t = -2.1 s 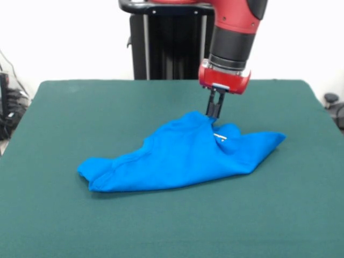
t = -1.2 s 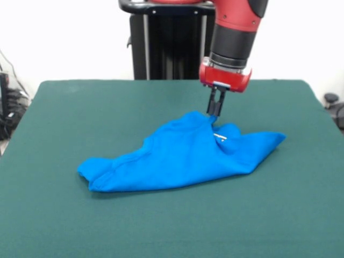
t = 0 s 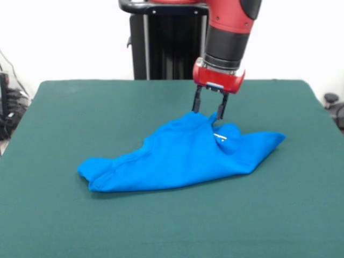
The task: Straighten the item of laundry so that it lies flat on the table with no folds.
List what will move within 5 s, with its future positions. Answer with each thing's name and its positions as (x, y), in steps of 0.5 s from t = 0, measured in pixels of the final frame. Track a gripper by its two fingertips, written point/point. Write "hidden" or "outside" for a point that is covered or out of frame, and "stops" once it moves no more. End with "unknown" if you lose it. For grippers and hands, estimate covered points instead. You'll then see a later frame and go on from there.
gripper: (211, 117)/(203, 114) (215, 119)/(197, 114) (214, 119)/(197, 114) (213, 121)/(196, 115) (213, 124)/(197, 118) (211, 124)/(203, 121) (208, 122)/(208, 122) (207, 123)/(207, 123) (208, 121)/(208, 121) (211, 117)/(211, 117) (214, 118)/(214, 118)

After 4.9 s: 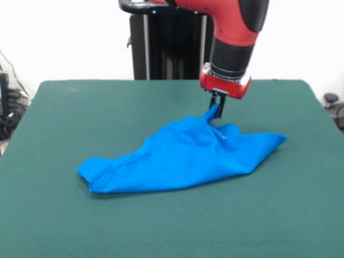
blue t-shirt: (183, 155) (183, 155) (184, 155) (184, 154) (185, 154) (185, 153) (186, 153) (187, 152) (187, 153) (188, 152) (189, 150)
gripper: (213, 117)/(213, 117) (214, 119)/(214, 119) (216, 115)/(216, 115) (218, 112)/(218, 112) (220, 111)/(220, 111) (224, 107)/(224, 107) (227, 104)/(227, 104) (231, 103)/(231, 103) (234, 105)/(234, 105) (230, 105)/(230, 105) (231, 101)/(231, 101)

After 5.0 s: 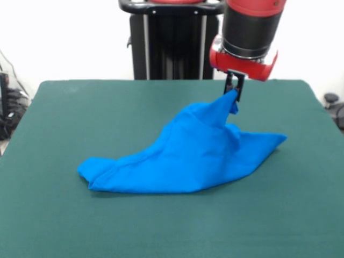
blue t-shirt: (189, 150) (191, 149) (193, 151) (193, 154) (194, 153) (195, 152) (196, 151) (197, 151) stops
gripper: (229, 101)/(229, 101) (240, 102)/(240, 102) (247, 106)/(247, 106) (246, 111)/(246, 111) (251, 109)/(251, 109) (257, 110)/(257, 110) (263, 112)/(263, 112) (266, 114)/(266, 114) (259, 113)/(259, 113) (256, 127)/(256, 127) (261, 123)/(261, 123)

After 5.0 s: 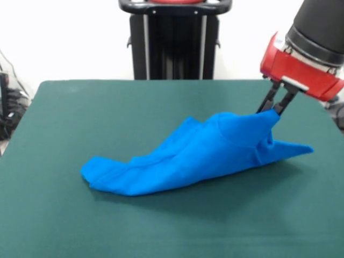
blue t-shirt: (199, 152) (205, 159) (203, 179) (209, 194) (212, 199) stops
gripper: (264, 121)/(264, 121) (273, 120)/(273, 120) (261, 140)/(261, 140) (268, 156)/(237, 143) (268, 157)/(238, 143) (268, 157)/(237, 144) (259, 164)/(229, 152) (257, 170)/(227, 158) (251, 171)/(223, 160) (251, 176)/(225, 166) (249, 180)/(224, 171)

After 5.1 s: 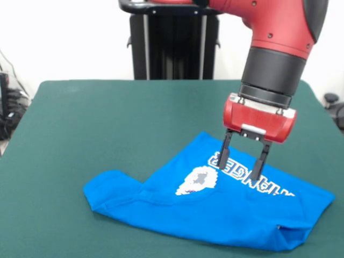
gripper: (249, 180)/(224, 171) (253, 183)/(228, 175) (252, 183)/(228, 176) (248, 178)/(226, 170) (239, 171)/(217, 164) (242, 170)/(220, 164) (242, 174)/(221, 168) (238, 178)/(218, 172) (238, 180)/(218, 174) stops

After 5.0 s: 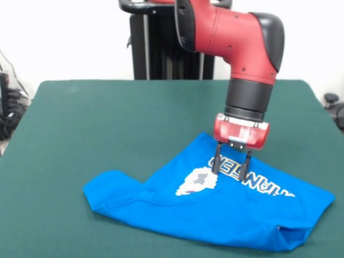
blue t-shirt: (213, 200) (213, 200) (213, 200) (213, 199) (213, 198) (212, 197) (212, 197) (212, 196) (212, 193) (211, 190) (210, 188)
gripper: (238, 180)/(218, 175) (238, 179)/(218, 174) (238, 177)/(218, 173) (238, 174)/(218, 170) (237, 169)/(217, 164) (236, 166)/(216, 162) (236, 166)/(216, 162) (235, 166)/(216, 161) (234, 162)/(215, 158) (233, 158)/(214, 154) (231, 155)/(213, 151)

